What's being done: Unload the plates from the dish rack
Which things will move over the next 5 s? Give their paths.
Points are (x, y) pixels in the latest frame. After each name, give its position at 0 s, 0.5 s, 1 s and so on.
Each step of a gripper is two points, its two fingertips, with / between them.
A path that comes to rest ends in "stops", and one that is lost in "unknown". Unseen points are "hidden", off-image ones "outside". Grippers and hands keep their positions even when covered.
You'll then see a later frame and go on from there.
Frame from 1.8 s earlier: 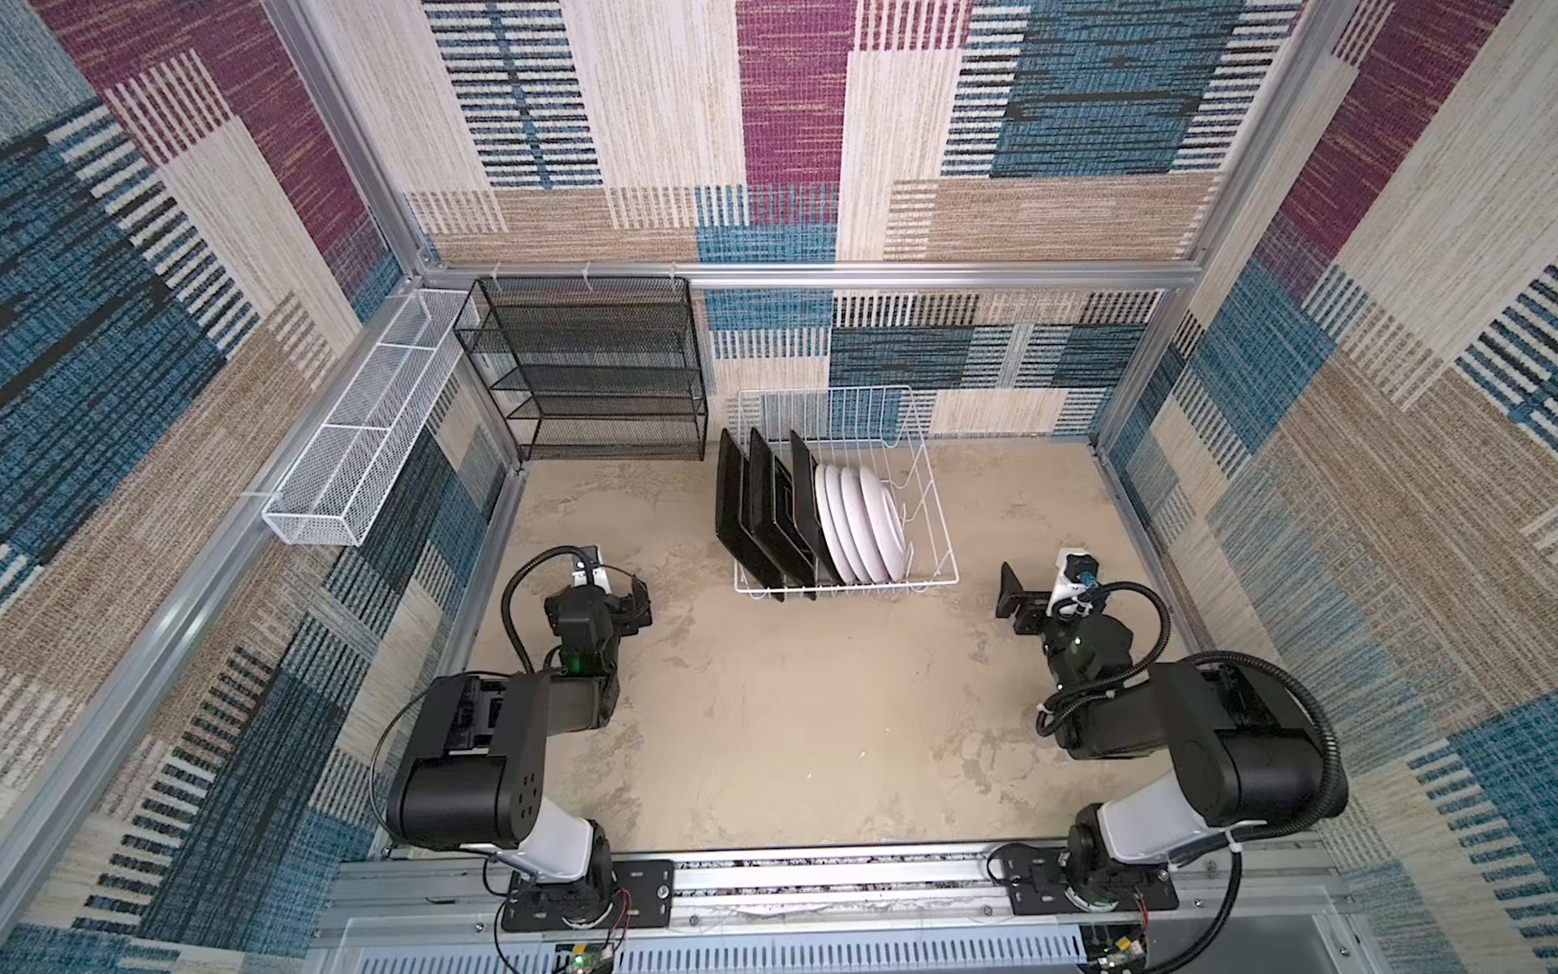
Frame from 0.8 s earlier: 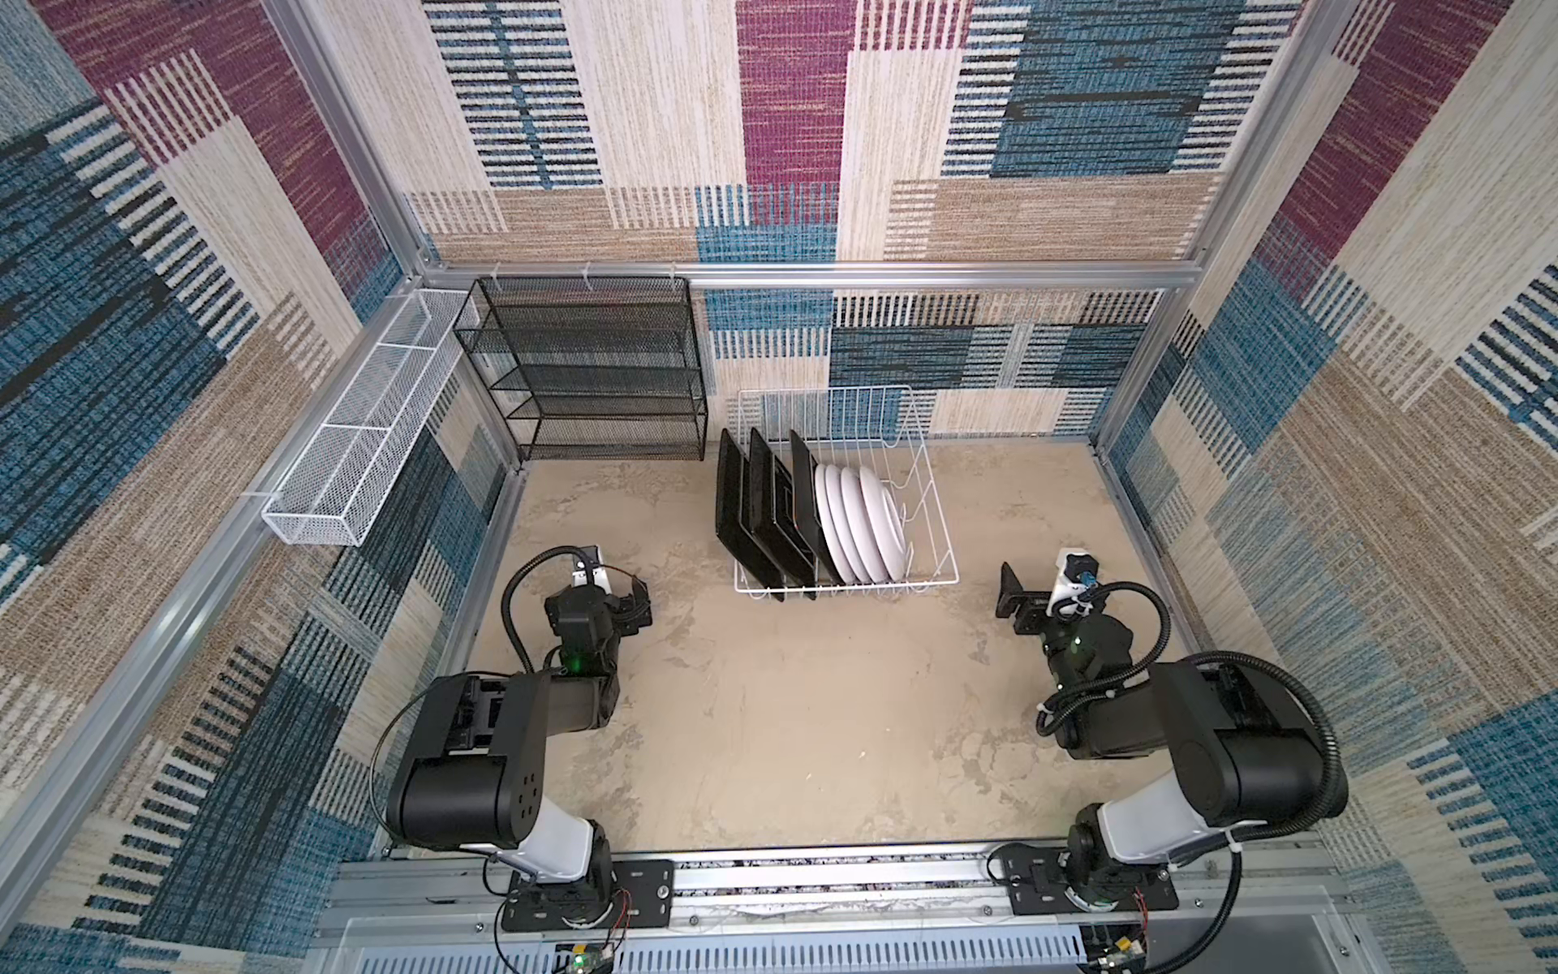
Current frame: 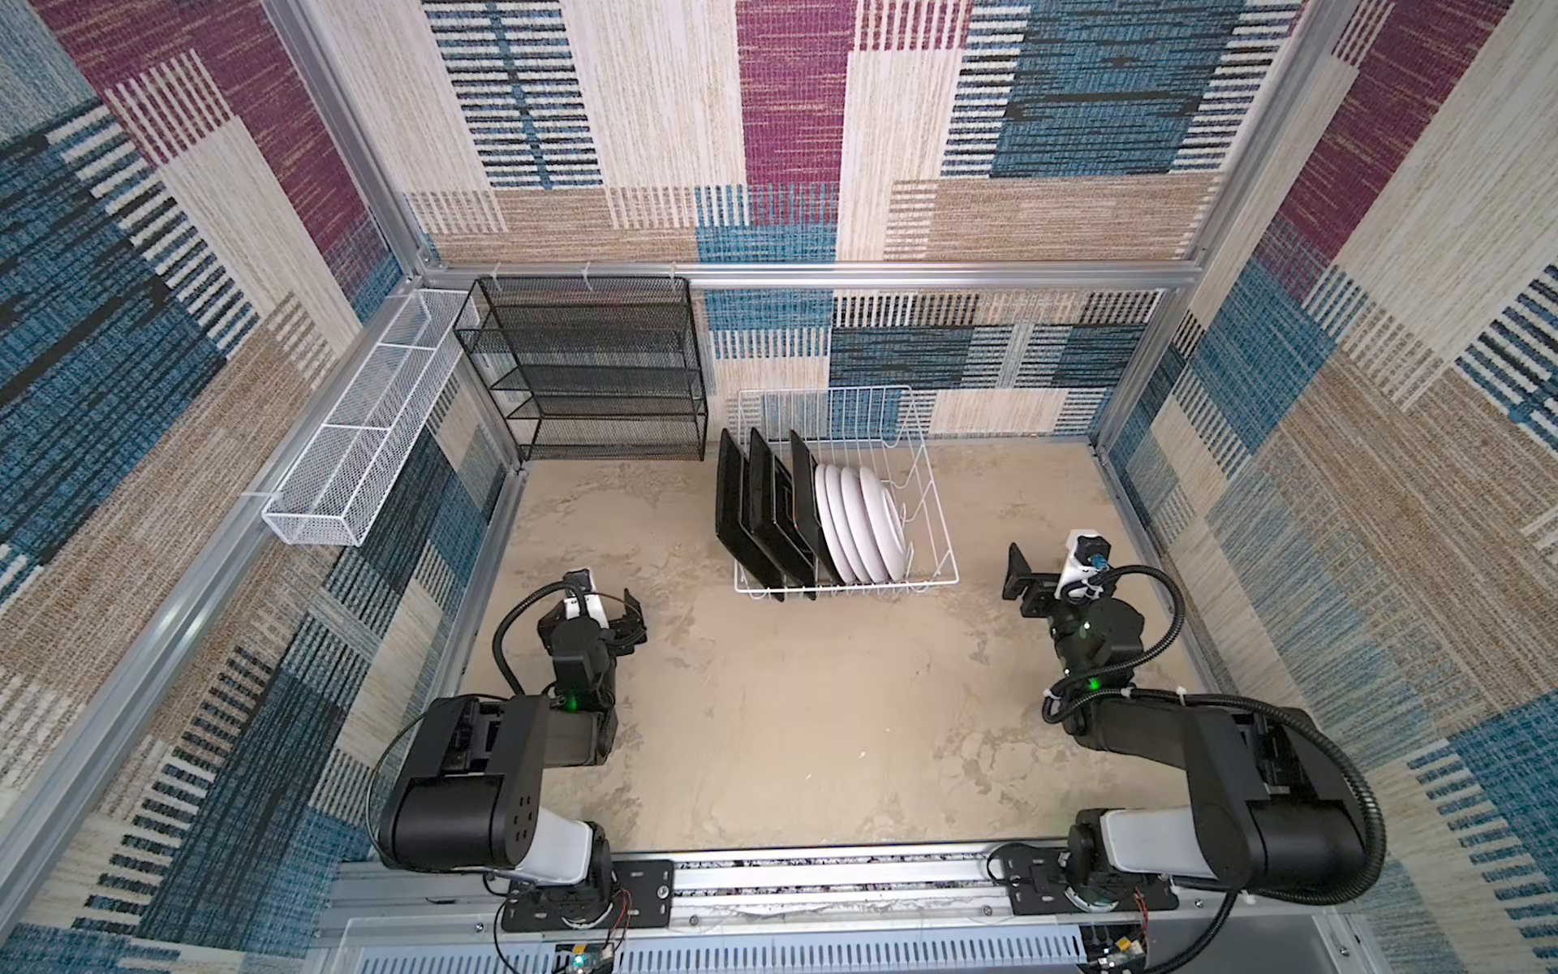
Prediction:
robot's left gripper: (564, 605)/(625, 594) (548, 556)/(616, 546) (568, 499)/(634, 492) (631, 499)/(686, 489) (677, 508)/(724, 499) (691, 506)/(732, 496) (711, 504)/(742, 495) (721, 504)/(745, 497) (726, 504)/(744, 498) (742, 499)/(749, 496) (744, 499)/(751, 496)
robot's right gripper: (1015, 546)/(1079, 549) (1023, 516)/(1091, 516) (1004, 489)/(1067, 482) (976, 497)/(1027, 480) (969, 505)/(1017, 484) (966, 505)/(1013, 483) (954, 509)/(1000, 487) (944, 511)/(990, 489) (945, 507)/(993, 487) stops

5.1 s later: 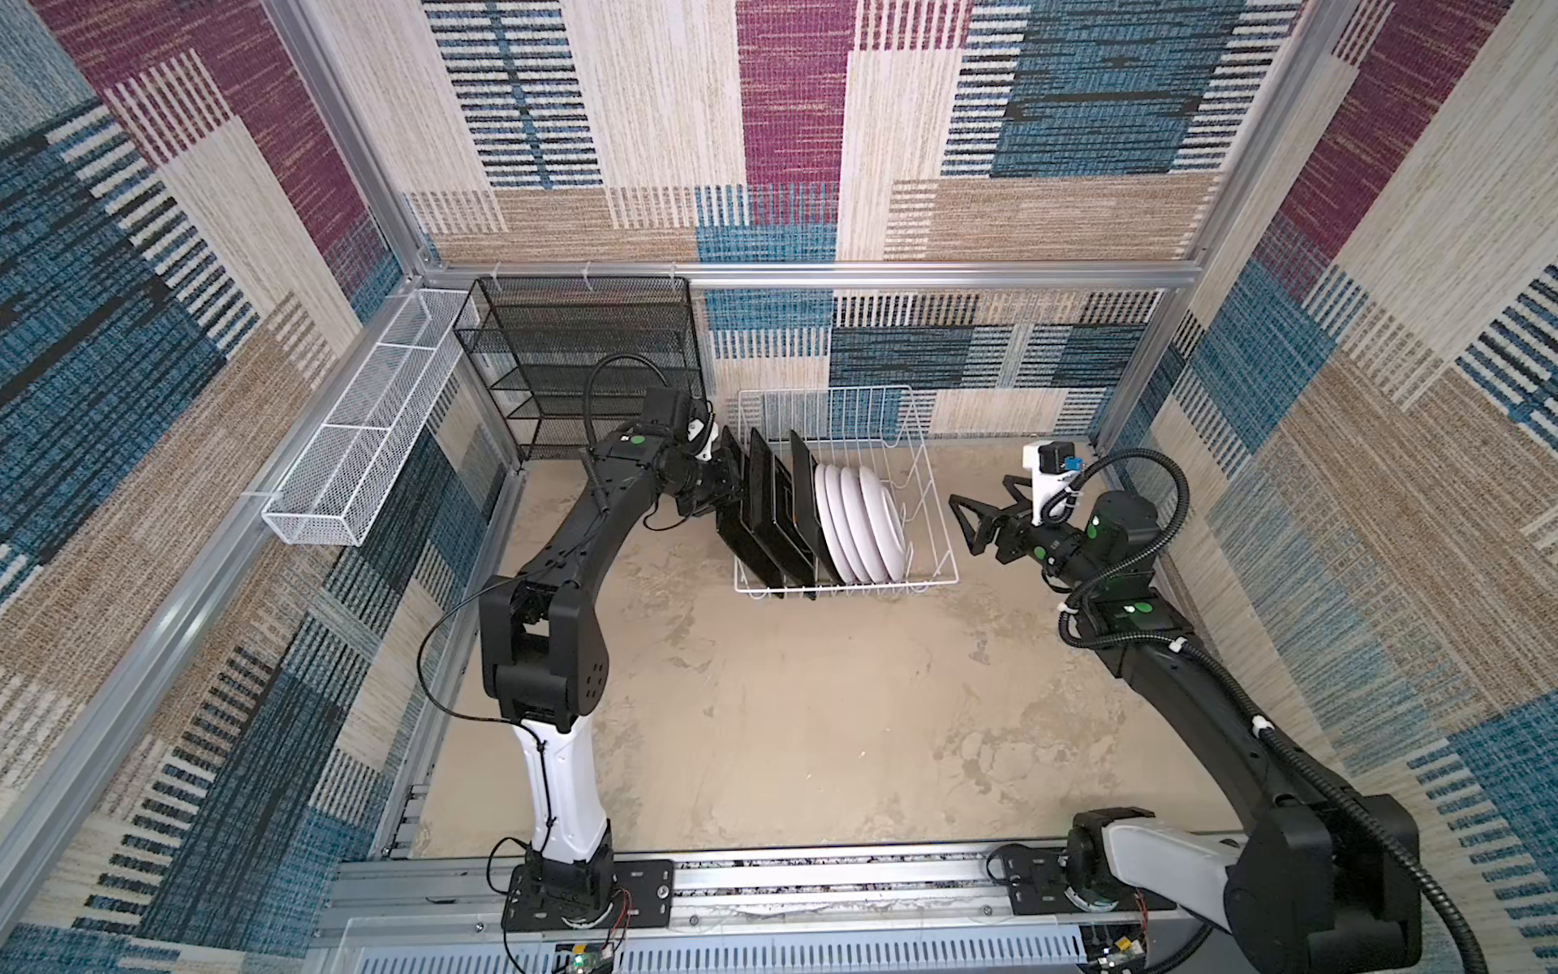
square floral plate with black back: (747, 511) (743, 505) (737, 498) (722, 487) (717, 473) (743, 467) (783, 460) (807, 436) (810, 433) (825, 443) (823, 441)
robot's left gripper: (744, 498)/(750, 495) (738, 494)/(745, 491) (732, 484)/(739, 481) (714, 476)/(722, 473) (693, 450)/(702, 448) (707, 439)/(715, 443) (766, 474)/(771, 483) (798, 455)/(800, 463) (802, 461)/(804, 469) (816, 472)/(817, 480) (816, 470)/(817, 478)
robot's right gripper: (951, 498)/(1003, 480) (951, 497)/(1002, 480) (951, 496)/(1002, 479) (950, 498)/(1001, 481) (948, 485)/(998, 468) (938, 440)/(979, 440) (926, 417)/(951, 433) (904, 416)/(924, 435) (876, 424)/(893, 440) (858, 430)/(872, 445) (859, 438)/(864, 444)

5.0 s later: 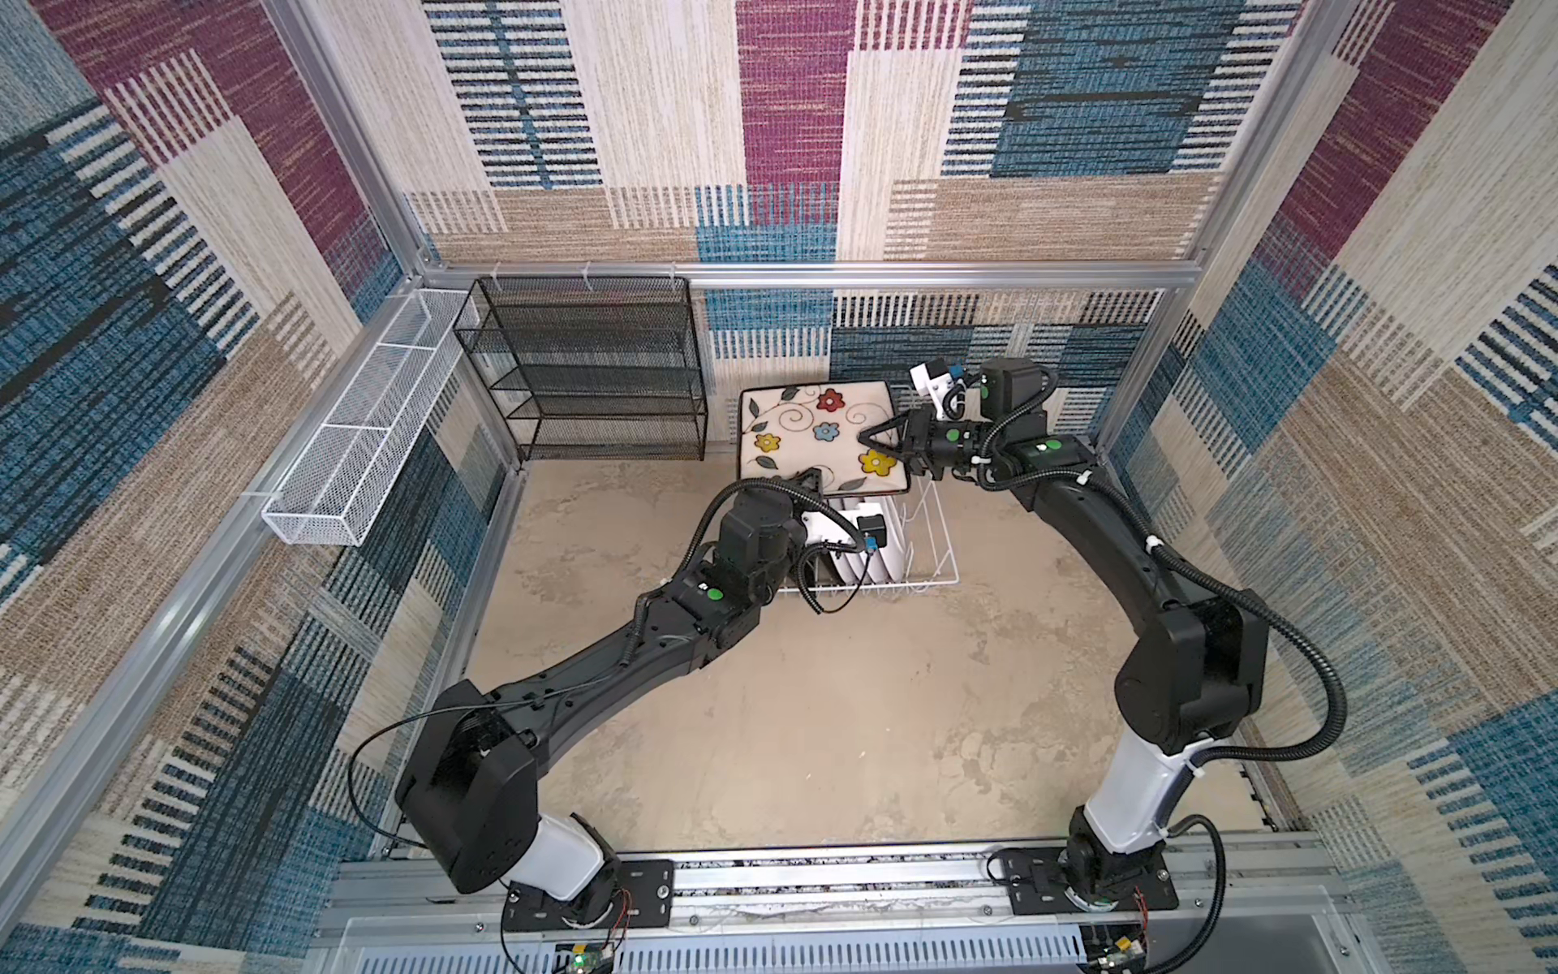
square floral plate with black back: (823, 441) (818, 436) (833, 390) (852, 369) (855, 390) (850, 403) (844, 408) (835, 415) (827, 420) stops
robot's left gripper: (816, 470)/(817, 478) (812, 467)/(813, 476) (795, 446)/(814, 497) (776, 428)/(825, 482) (708, 406)/(767, 418) (717, 431)/(762, 420) (758, 440)/(790, 422) (783, 431)/(798, 418) (784, 440)/(794, 431) stops
robot's right gripper: (859, 438)/(864, 444) (861, 432)/(861, 433) (879, 377)/(881, 381) (903, 367)/(906, 371) (900, 385)/(903, 389) (893, 397)/(895, 401) (887, 399)/(888, 402) (875, 406)/(876, 409) (867, 411)/(868, 414) stops

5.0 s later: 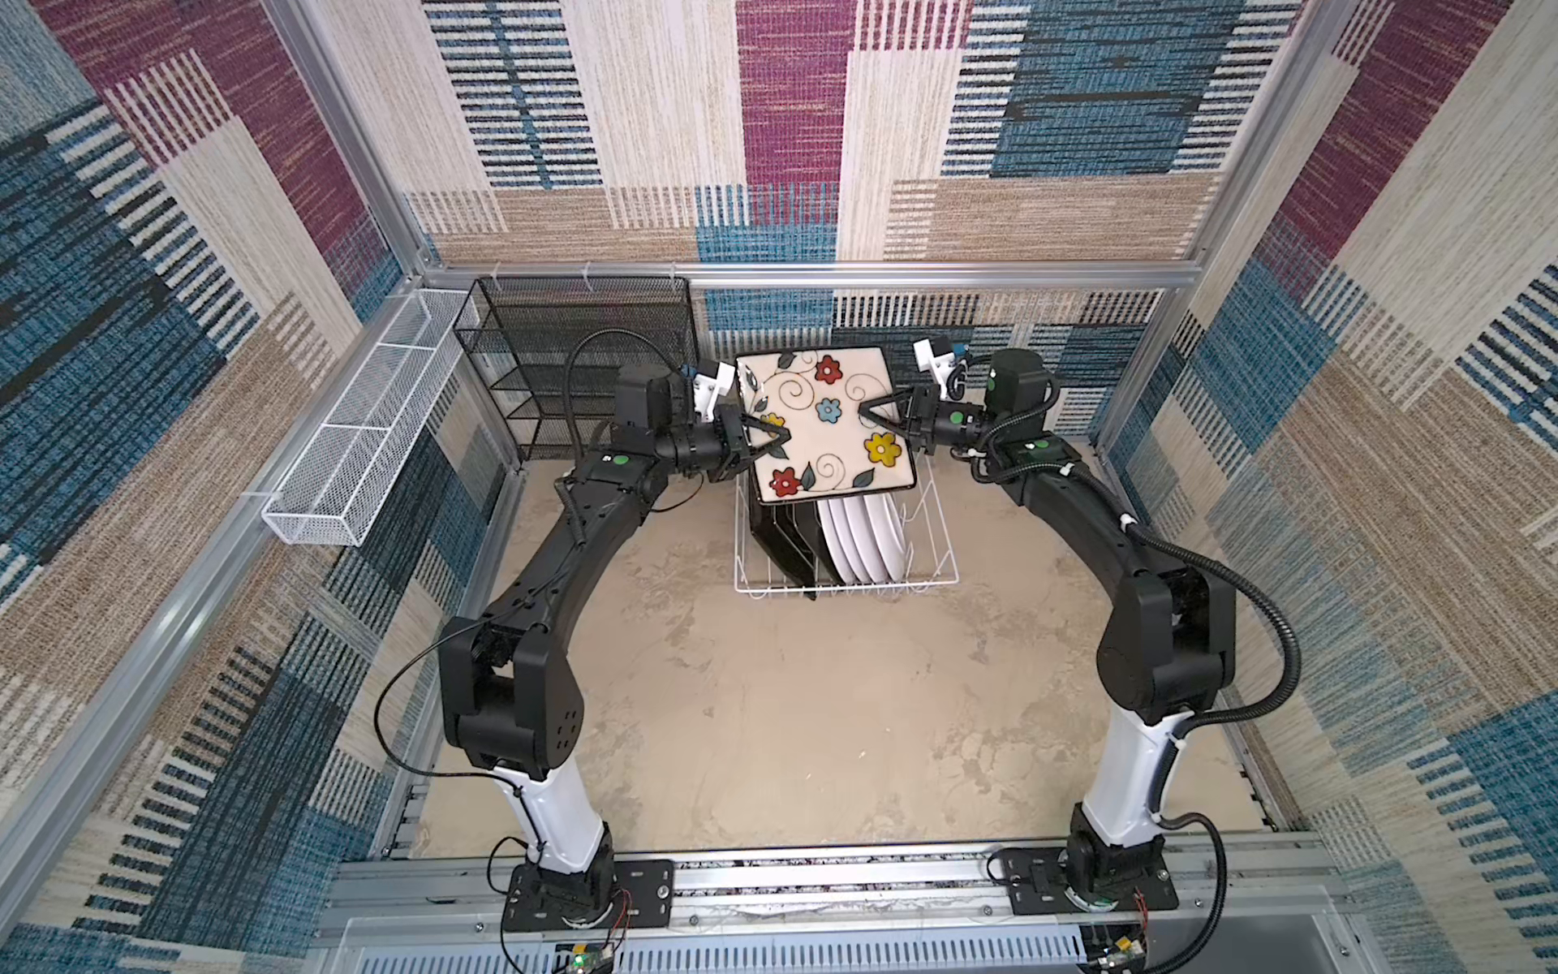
square floral plate with black back: (825, 426) (810, 420) (758, 425) (675, 457) (649, 490) (646, 512) (649, 536) (656, 550) stops
robot's left gripper: (787, 437)/(790, 434) (771, 429)/(775, 427) (726, 433)/(731, 432) (638, 461)/(646, 461) (621, 485)/(629, 486) (622, 514)/(629, 514) (623, 541)/(629, 540) (628, 553)/(634, 551) stops
robot's right gripper: (860, 407)/(864, 415) (884, 384)/(901, 399) (908, 431)/(950, 419) (885, 488)/(928, 435) (870, 505)/(907, 445) (869, 503)/(907, 448) (871, 496)/(913, 448) (866, 502)/(906, 456) (854, 527)/(887, 475) stops

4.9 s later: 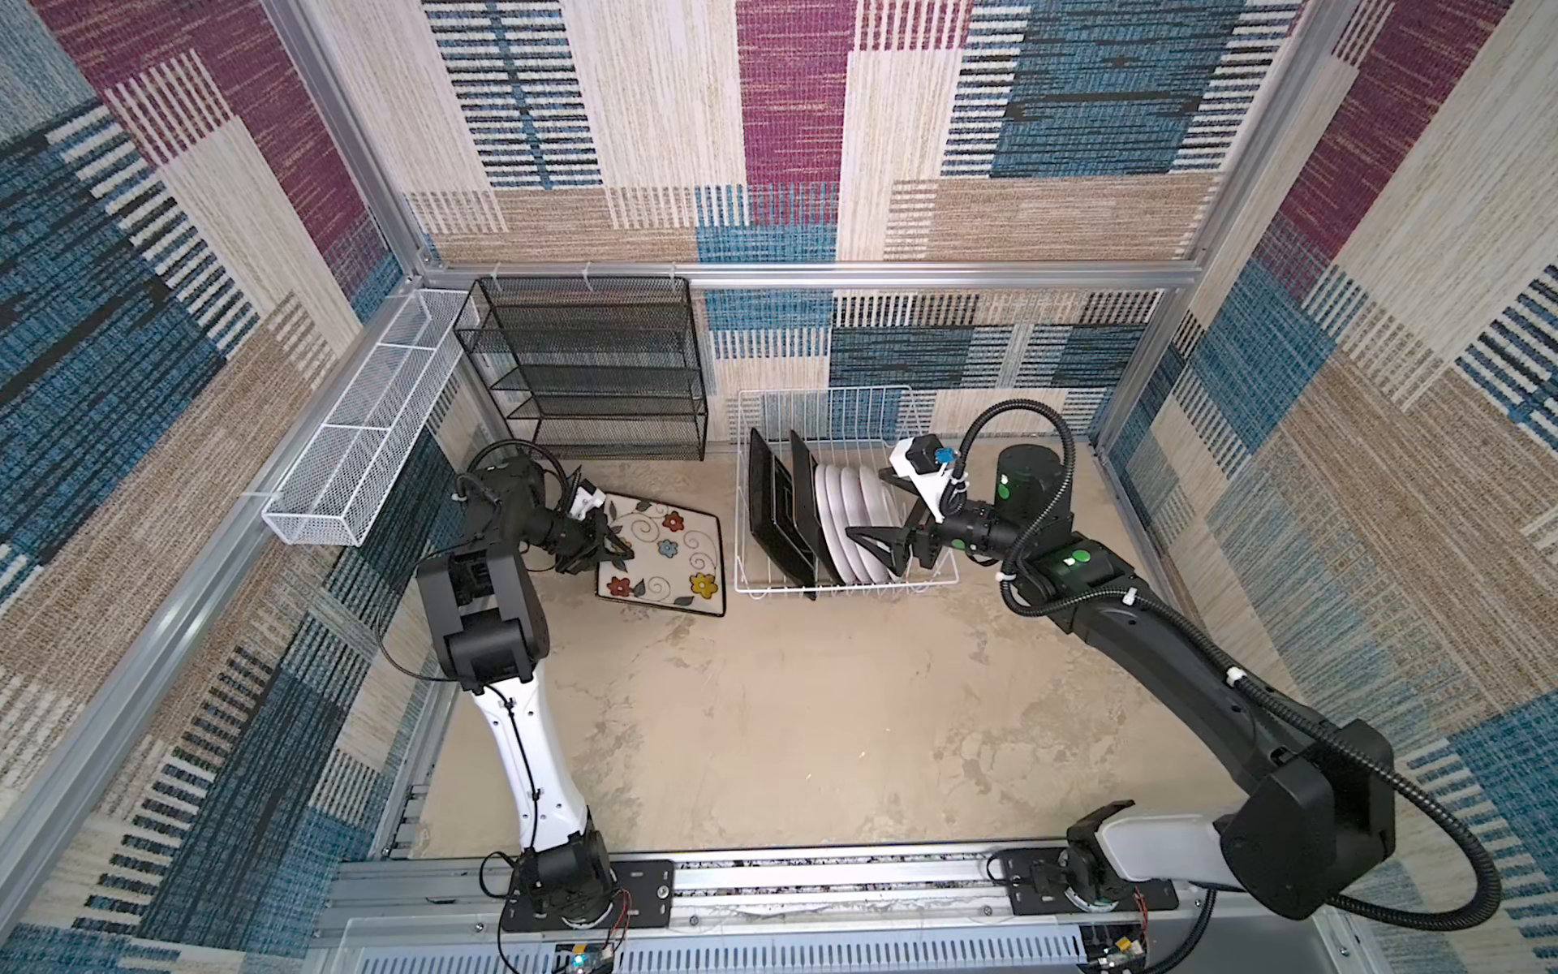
robot's left gripper: (626, 562)/(631, 559) (603, 579)/(620, 570) (585, 590)/(609, 578) (587, 558)/(620, 545) (647, 511)/(689, 503) (694, 489)/(757, 481) (741, 502)/(797, 496) (754, 496)/(793, 491) (744, 485)/(780, 481) (745, 499)/(778, 496) (753, 500)/(783, 497)
robot's right gripper: (848, 530)/(879, 476) (849, 530)/(882, 476) (849, 530)/(883, 477) (861, 498)/(909, 457) (867, 491)/(918, 458) (868, 500)/(920, 471) stops

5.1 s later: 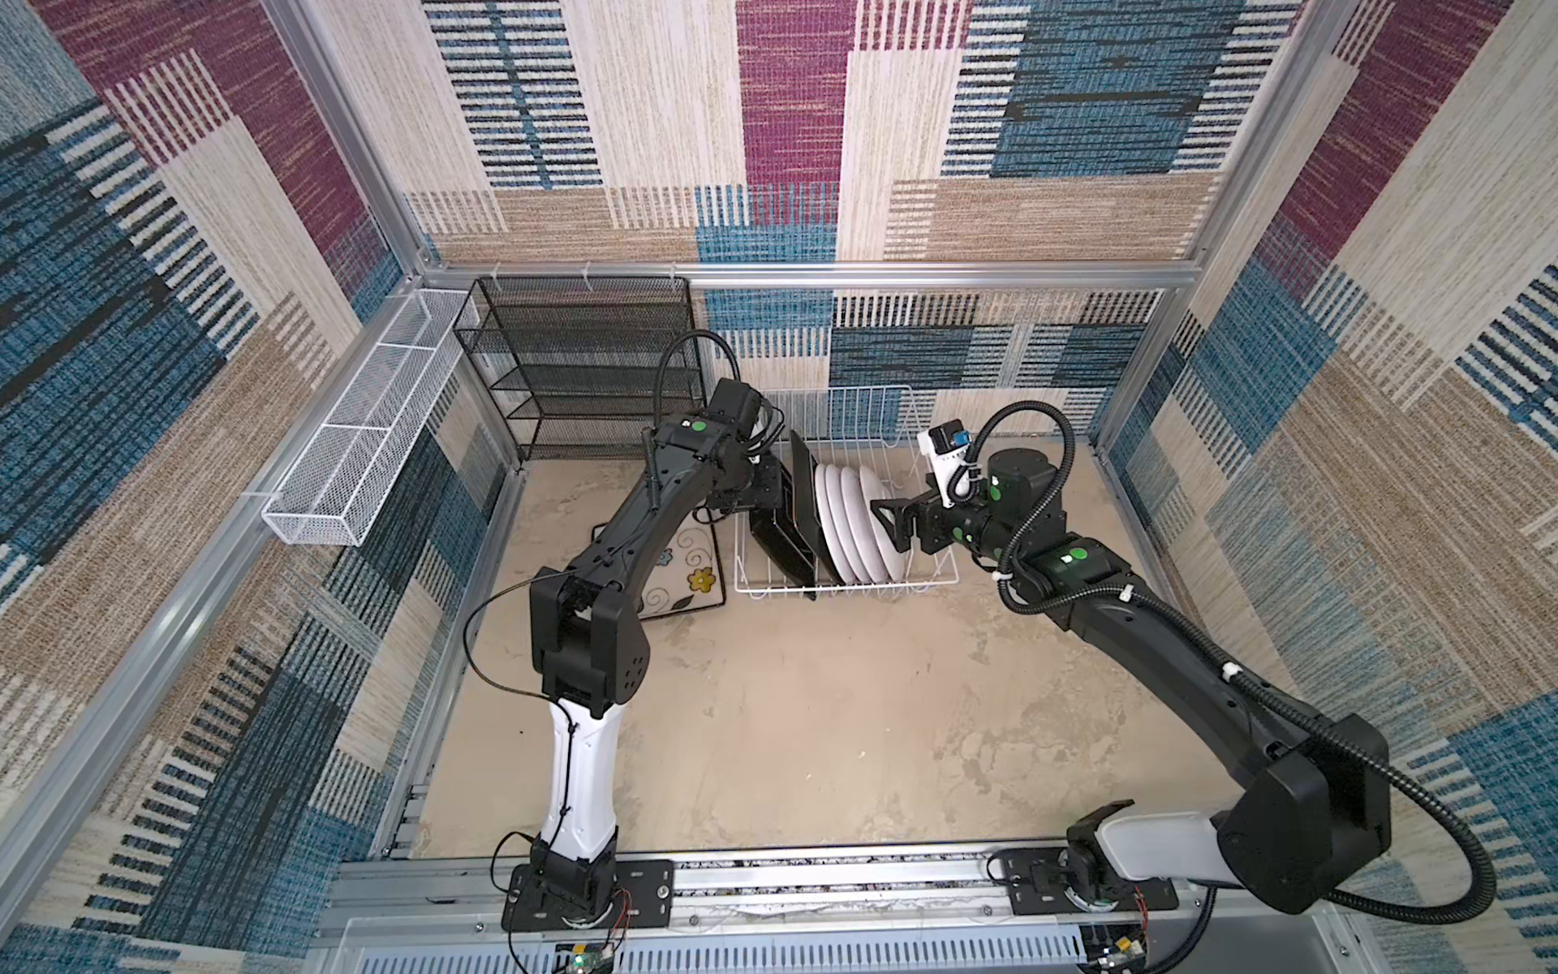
square plate with black back: (779, 514) (779, 514) (779, 514) (780, 512) (779, 507) (769, 500) (758, 492) (747, 483) (731, 460) (738, 450) (774, 454)
robot's left gripper: (754, 504)/(783, 500) (762, 505)/(782, 502) (767, 507)/(783, 503) (770, 507)/(784, 503) (775, 503)/(786, 500) (769, 490)/(777, 487) (764, 485)/(773, 482) (747, 479)/(756, 476) (730, 461)/(740, 459) (730, 461)/(740, 464) (767, 495)/(774, 505)
robot's right gripper: (872, 504)/(925, 480) (877, 507)/(931, 483) (879, 508)/(934, 484) (879, 504)/(934, 479) (881, 497)/(937, 473) (881, 496)/(937, 471) (879, 494)/(934, 469) (874, 491)/(929, 468) (875, 470)/(926, 451) (888, 444)/(926, 441) (887, 437)/(913, 448)

